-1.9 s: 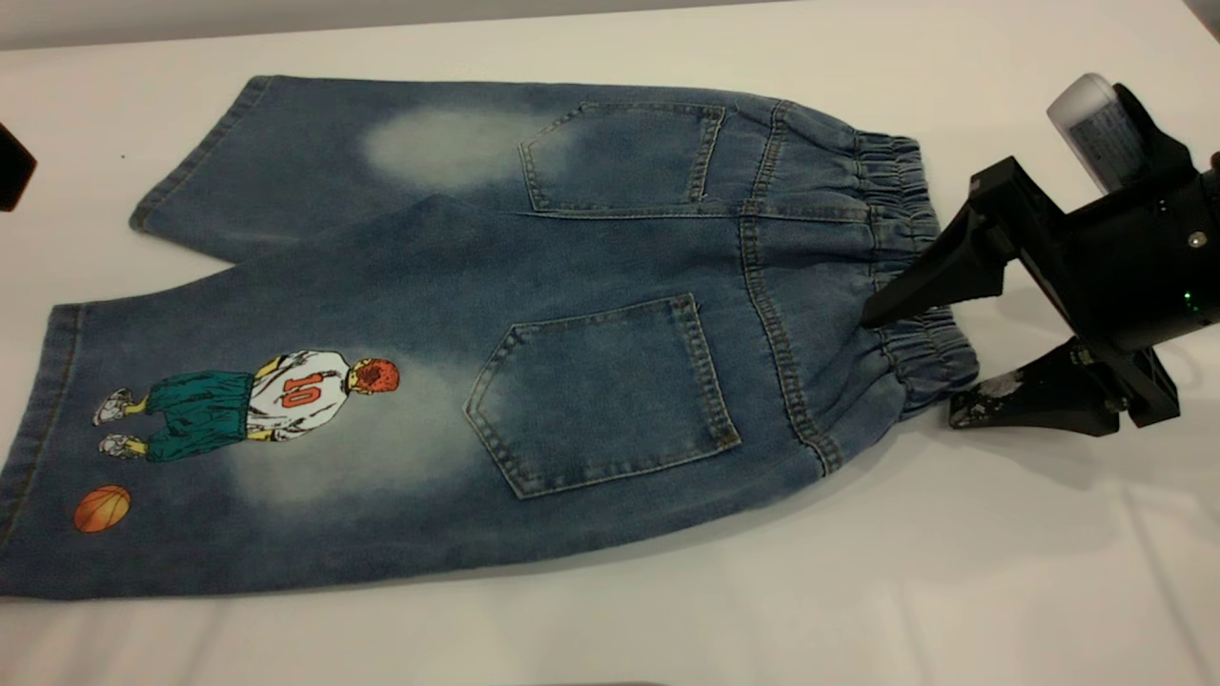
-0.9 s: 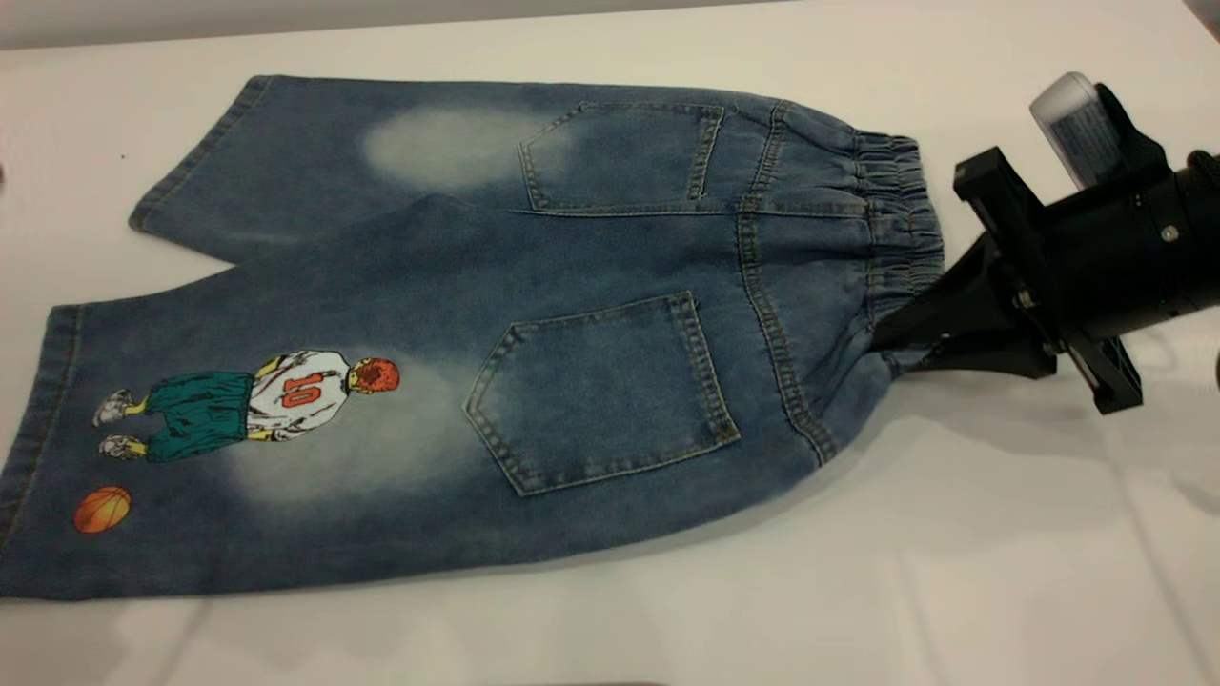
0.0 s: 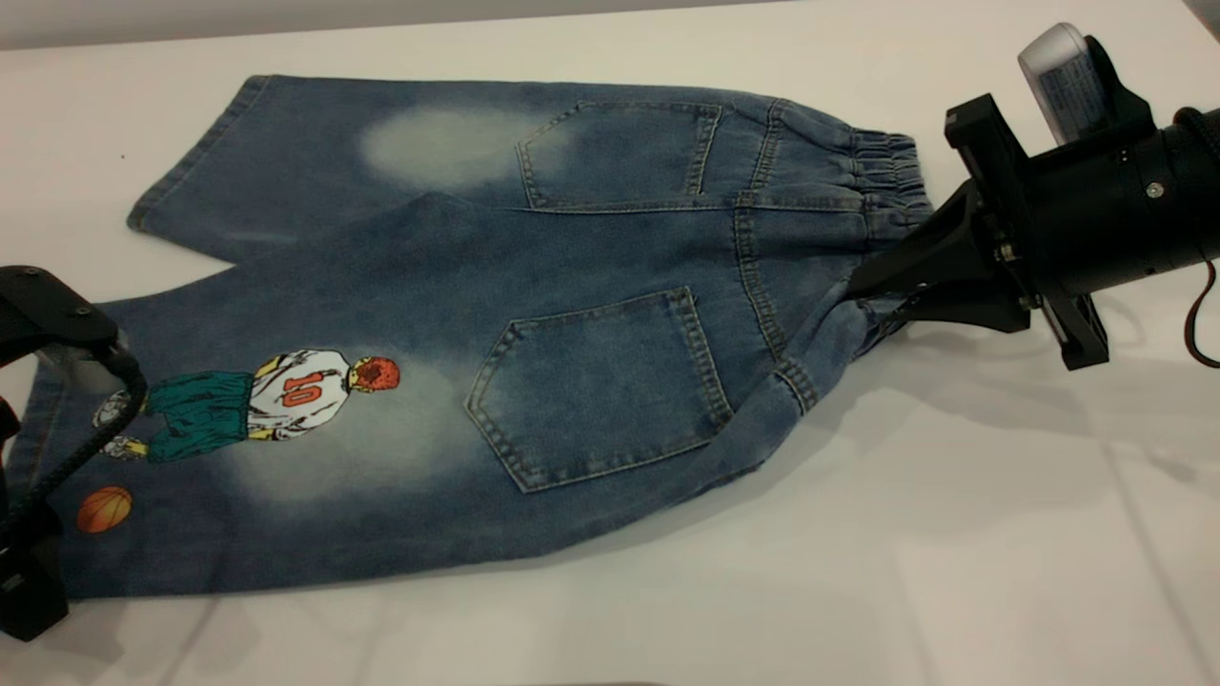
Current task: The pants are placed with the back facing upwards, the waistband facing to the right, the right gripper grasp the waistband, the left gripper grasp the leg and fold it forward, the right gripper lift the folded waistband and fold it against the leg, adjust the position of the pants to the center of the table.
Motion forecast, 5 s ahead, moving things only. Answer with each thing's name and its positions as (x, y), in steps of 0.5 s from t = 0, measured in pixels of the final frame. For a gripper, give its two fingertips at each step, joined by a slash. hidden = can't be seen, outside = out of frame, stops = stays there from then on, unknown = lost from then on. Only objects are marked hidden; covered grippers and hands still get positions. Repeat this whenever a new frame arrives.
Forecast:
blue denim pants: (463, 328) (465, 324) (467, 317) (460, 288) (478, 238) (530, 195) (572, 173) stops
left gripper: (32, 621)/(19, 545) (38, 572)/(30, 552) (45, 470)/(37, 453) outside (88, 30)/(84, 17) (187, 25)/(187, 12) (248, 42)/(258, 31) (251, 71)/(271, 56) (231, 87)/(269, 73) (228, 97)/(279, 86) (240, 100)/(299, 93)
right gripper: (846, 288)/(869, 313) (845, 286)/(869, 311) (827, 278)/(848, 304) (841, 228)/(859, 257) (851, 163)/(865, 196) (900, 127)/(911, 155) (957, 130)/(969, 155) (938, 84)/(951, 118) (921, 40)/(946, 130) (899, 57)/(942, 168) (873, 131)/(938, 230)

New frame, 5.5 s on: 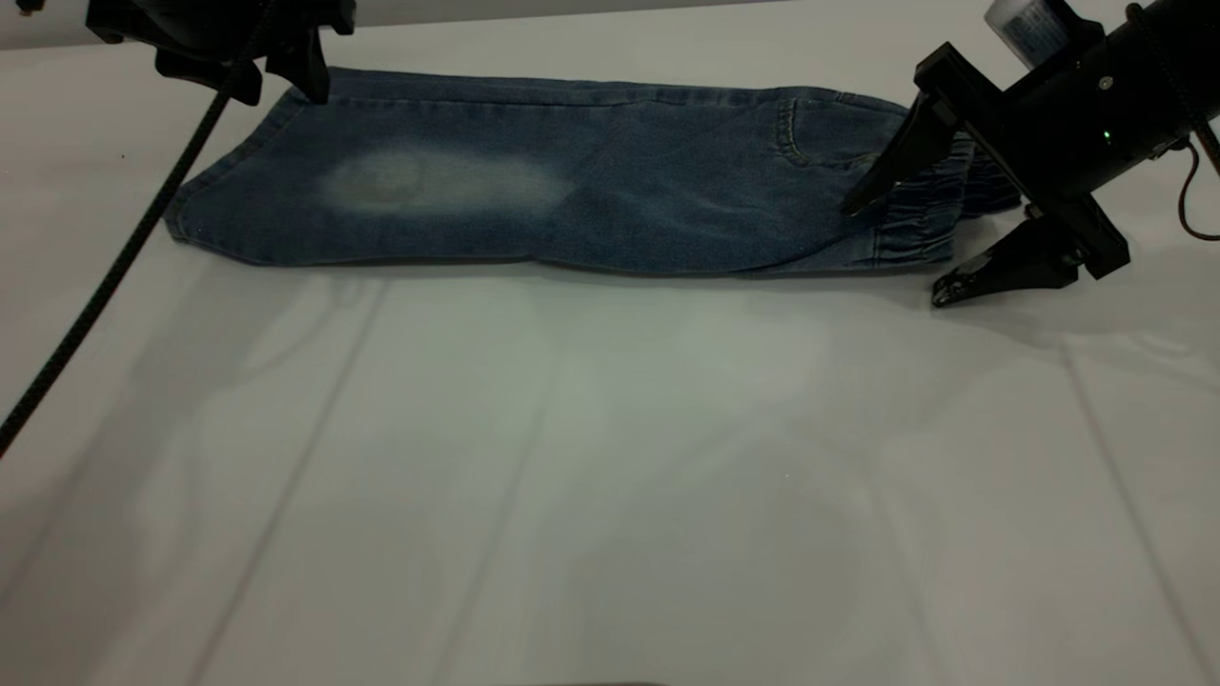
blue denim pants: (576, 175) (572, 174) (569, 172) (574, 165) (585, 183) (601, 208) (616, 221) (614, 221) (612, 229) (598, 242) (572, 253)
left gripper: (254, 103)/(320, 101) (319, 134)/(387, 139) (385, 166)/(453, 178) (565, 226)/(597, 220) (606, 245)/(624, 238) (627, 272)/(642, 266) (568, 183)/(616, 189) outside outside outside outside
right gripper: (846, 208)/(934, 295) (861, 196)/(924, 255) (875, 184)/(914, 214) (861, 42)/(887, 65) outside outside outside outside (570, 78)/(599, 91) (543, 96)/(598, 114) (497, 125)/(597, 150)

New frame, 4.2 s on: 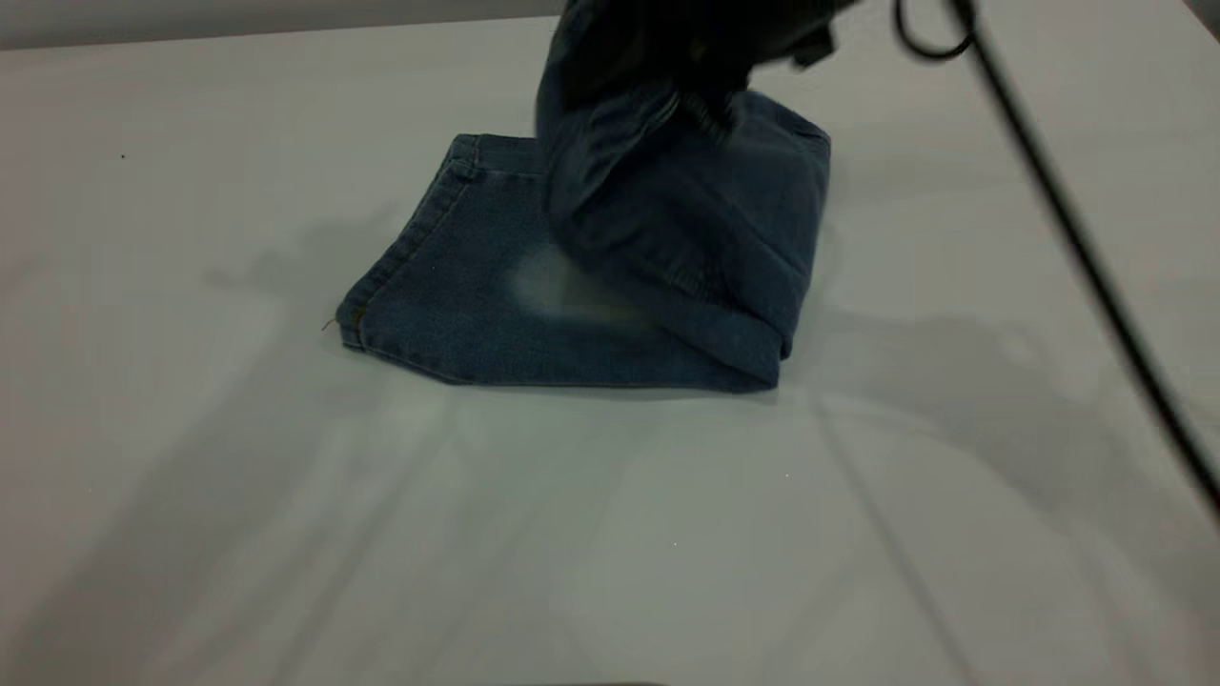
blue denim pants: (614, 234) (588, 246) (568, 255) (568, 255) (566, 255) (579, 273) (587, 284) stops
left gripper: outside outside outside (492, 255)/(507, 250) (492, 301)/(509, 295) (528, 362)/(547, 356) outside outside outside outside outside
right gripper: (570, 78)/(599, 91) (525, 107)/(597, 128) (530, 112)/(631, 143) (698, 37)/(775, 90) (759, 10)/(826, 71) (757, 10)/(824, 72) outside outside outside outside outside

